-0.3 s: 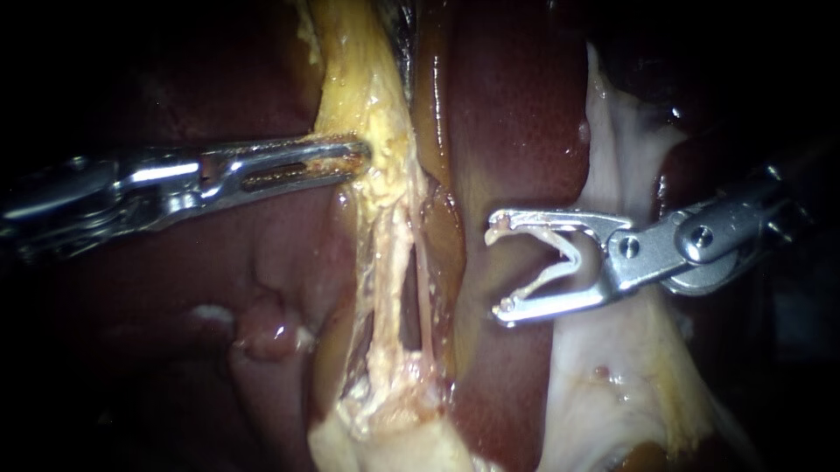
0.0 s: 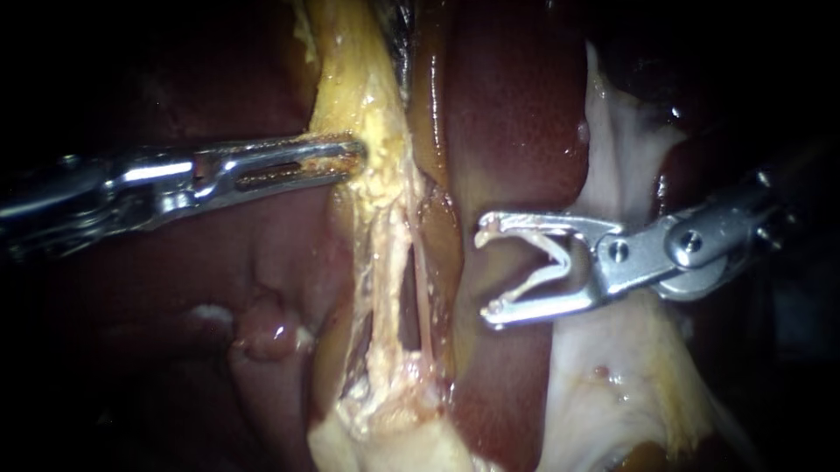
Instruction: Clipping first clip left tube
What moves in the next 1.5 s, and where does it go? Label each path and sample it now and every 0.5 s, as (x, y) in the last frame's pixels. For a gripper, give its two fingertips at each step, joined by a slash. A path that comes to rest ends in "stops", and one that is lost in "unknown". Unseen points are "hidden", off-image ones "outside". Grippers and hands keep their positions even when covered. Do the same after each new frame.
white surgical clip: (526, 265) (438, 341) (413, 351) (392, 359)
yellow gallbladder neck tissue: (366, 126) (332, 111) (328, 114) (325, 115)
left gripper: (367, 157)/(361, 144) (325, 138)/(316, 125) (321, 142)/(312, 129) (318, 146)/(308, 132)
right gripper: (478, 220)/(484, 320) (395, 308)/(402, 392) (377, 318)/(380, 401) (362, 326)/(362, 408)

